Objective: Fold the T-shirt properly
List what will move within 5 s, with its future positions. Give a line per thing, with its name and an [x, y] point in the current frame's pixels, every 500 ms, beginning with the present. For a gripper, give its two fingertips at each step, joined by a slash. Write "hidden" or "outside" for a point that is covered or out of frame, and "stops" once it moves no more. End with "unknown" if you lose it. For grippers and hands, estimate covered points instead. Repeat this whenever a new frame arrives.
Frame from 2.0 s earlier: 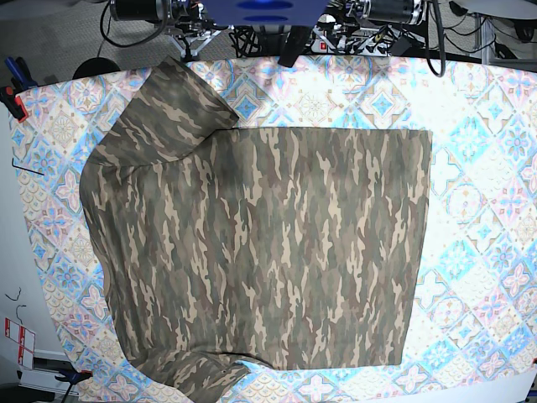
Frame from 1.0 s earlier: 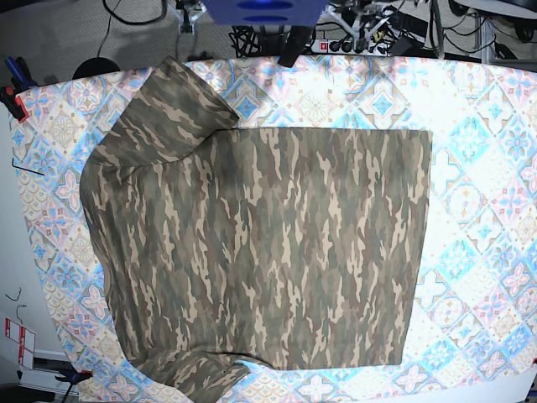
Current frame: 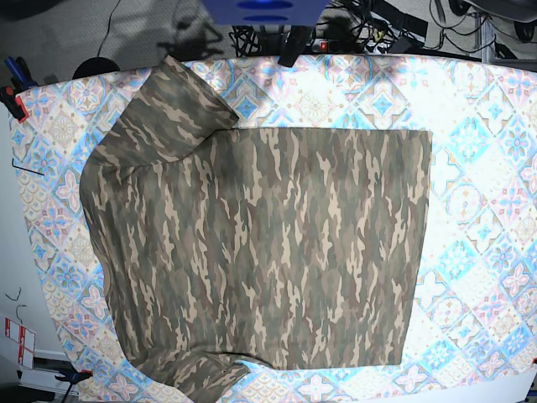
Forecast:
robot's left gripper: [367, 7]/[366, 7] [385, 37]/[384, 37] [389, 70]/[388, 70] [410, 106]/[409, 106] [430, 128]/[428, 129] [441, 145]/[433, 148] [457, 182]/[448, 184] [447, 173]/[438, 174] [446, 165]/[438, 167] [442, 155]/[434, 155] [446, 153]/[438, 153]
robot's right gripper: outside outside outside [150, 44]/[150, 44] [145, 107]/[145, 107] [139, 133]/[126, 132] [156, 131]/[147, 127] [133, 124]/[126, 118] [137, 116]/[123, 104] [139, 112]/[127, 100] [166, 122]/[152, 113]

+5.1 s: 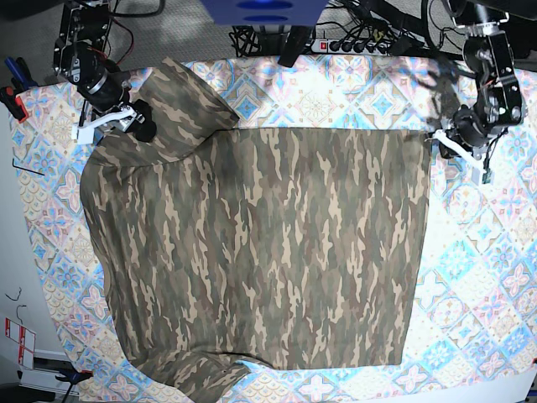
camouflage T-shirt: [250, 237] [250, 237] [250, 237] [250, 237] [250, 237] [248, 235] [246, 228] [257, 218] [258, 221] [261, 230] [261, 246]
robot's left gripper: [447, 150]/[438, 150] [455, 147]/[440, 147] [422, 157]/[408, 156] [409, 146]/[395, 143] [398, 144]/[388, 141] [389, 139]/[385, 137] [382, 99]/[380, 98] [425, 112]/[423, 111] [430, 120]/[428, 119] [464, 150]/[462, 149] [464, 175]/[462, 175]
robot's right gripper: [166, 122]/[152, 113] [166, 122]/[152, 112] [166, 122]/[152, 113] [166, 122]/[152, 112] [172, 113]/[164, 109] [187, 102]/[185, 101] [188, 103]/[186, 102] [173, 110]/[173, 110] [148, 131]/[147, 131] [131, 137]/[131, 137] [121, 177]/[120, 177]

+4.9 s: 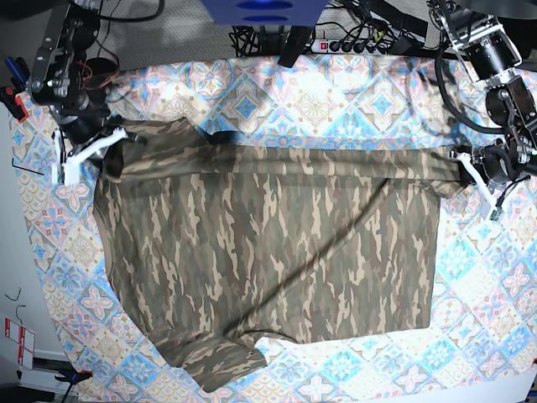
camouflage T-shirt: [261, 243] [261, 259] [261, 257] [262, 259] stops
robot's left gripper: [465, 171]/[462, 170] [458, 194]/[456, 193] [444, 200]/[442, 200] [435, 222]/[433, 222] [436, 227]/[434, 227] [424, 218]/[422, 218] [445, 238]/[428, 237] [464, 222]/[436, 218] [453, 206]/[425, 204] [441, 204]/[415, 204] [437, 203]/[414, 202]
robot's right gripper: [123, 164]/[123, 164] [108, 210]/[108, 210] [122, 229]/[121, 228] [134, 247]/[133, 247] [134, 271]/[133, 271] [134, 289]/[129, 288] [134, 308]/[110, 305] [125, 278]/[100, 276] [107, 252]/[83, 246] [117, 207]/[98, 198] [129, 196]/[110, 190]

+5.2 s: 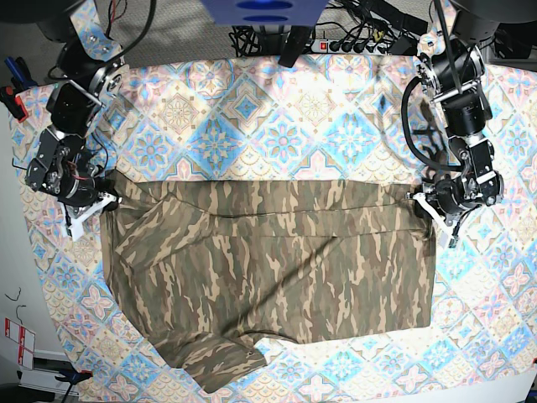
camouflage T-shirt: [262, 263] [257, 255] [255, 222] [253, 190] [254, 186] [254, 182] stops
robot's left gripper: [421, 204]/[412, 203] [412, 195]/[409, 194] [422, 150]/[419, 150] [426, 125]/[423, 124] [424, 110]/[421, 110] [435, 109]/[421, 105] [457, 98]/[443, 95] [476, 100]/[459, 98] [501, 167]/[482, 166] [500, 190]/[482, 189] [499, 193]/[481, 192]
robot's right gripper: [123, 190]/[118, 188] [117, 172]/[116, 172] [94, 135]/[92, 134] [83, 101]/[82, 101] [82, 94]/[81, 93] [91, 95]/[72, 94] [80, 109]/[61, 108] [67, 131]/[47, 130] [82, 168]/[61, 169] [117, 237]/[90, 241] [152, 267]/[127, 272]

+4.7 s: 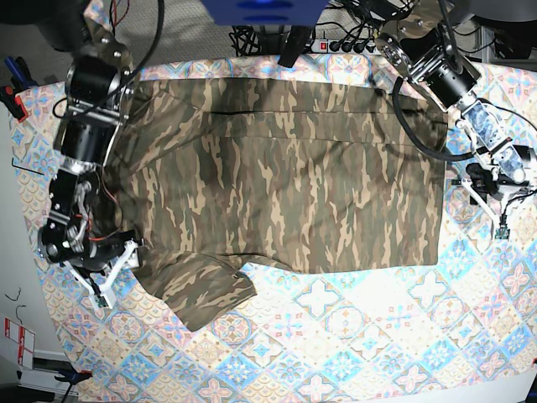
robot's left gripper: [499, 193]/[481, 192] [499, 193]/[481, 192] [500, 198]/[482, 197] [452, 244]/[437, 245] [449, 234]/[435, 237] [411, 240]/[397, 241] [450, 230]/[437, 235] [449, 238]/[434, 243] [448, 228]/[431, 232] [413, 230]/[397, 233] [399, 224]/[391, 226]
robot's right gripper: [136, 251]/[110, 256] [164, 270]/[140, 276] [177, 264]/[154, 267] [172, 254]/[148, 257] [148, 264]/[125, 262] [138, 243]/[116, 241] [139, 241]/[116, 239] [152, 244]/[129, 242] [148, 240]/[126, 237] [148, 240]/[126, 238] [135, 234]/[132, 233]

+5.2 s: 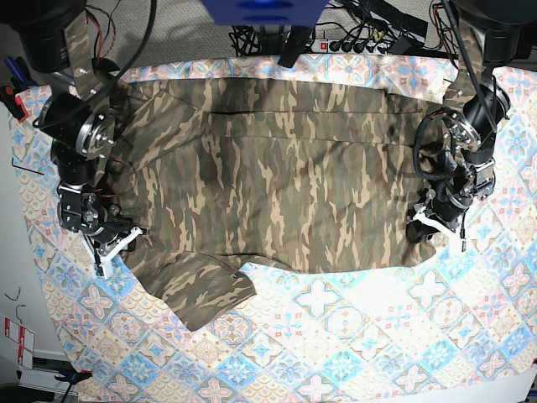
camouflage T-shirt: [255, 180] [255, 180] [255, 180] [257, 180] [257, 177] [257, 173] [257, 171] [257, 169] [257, 166] [250, 158] [250, 157]
robot's left gripper: [399, 221]/[391, 223] [399, 217]/[391, 218] [402, 216]/[394, 217] [399, 217]/[396, 218] [399, 222]/[396, 222] [412, 222]/[409, 222] [421, 214]/[419, 215] [433, 216]/[430, 215] [459, 203]/[456, 202] [471, 175]/[468, 174] [458, 229]/[433, 223]
robot's right gripper: [133, 236]/[129, 236] [122, 241]/[93, 239] [154, 234]/[125, 234] [152, 231]/[149, 231] [109, 225]/[106, 226] [107, 218]/[104, 218] [109, 212]/[106, 212] [115, 210]/[112, 210] [109, 209]/[106, 210] [91, 181]/[87, 182] [96, 182]/[93, 183]

